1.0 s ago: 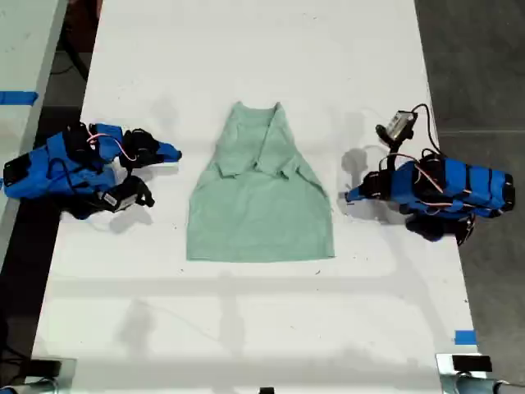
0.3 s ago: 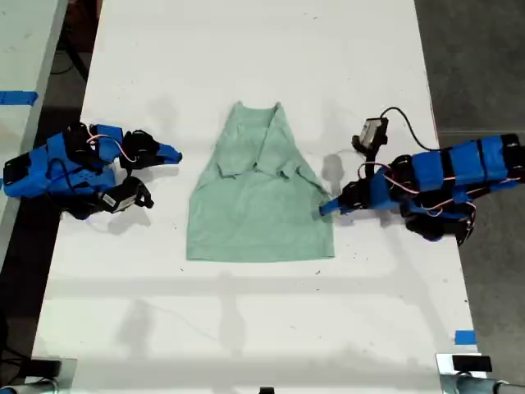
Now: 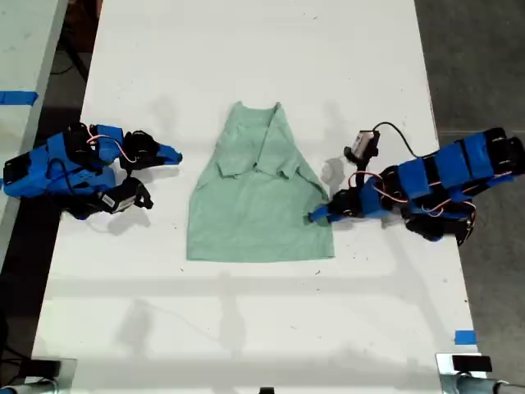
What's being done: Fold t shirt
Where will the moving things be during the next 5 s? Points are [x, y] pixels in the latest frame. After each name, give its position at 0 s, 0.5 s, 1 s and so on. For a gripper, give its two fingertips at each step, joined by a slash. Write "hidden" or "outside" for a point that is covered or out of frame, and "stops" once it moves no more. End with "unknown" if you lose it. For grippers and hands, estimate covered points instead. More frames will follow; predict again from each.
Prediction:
mint green t-shirt: [260, 193] [260, 193] [260, 193] [265, 195] [253, 193] [249, 193] stops
robot's right gripper: [329, 218]/[316, 216] [329, 219]/[316, 217] [331, 223]/[318, 223] [326, 217]/[324, 218] [276, 220]/[274, 220] [264, 224]/[251, 229] [314, 207]/[304, 209] [354, 207]/[353, 207] stops

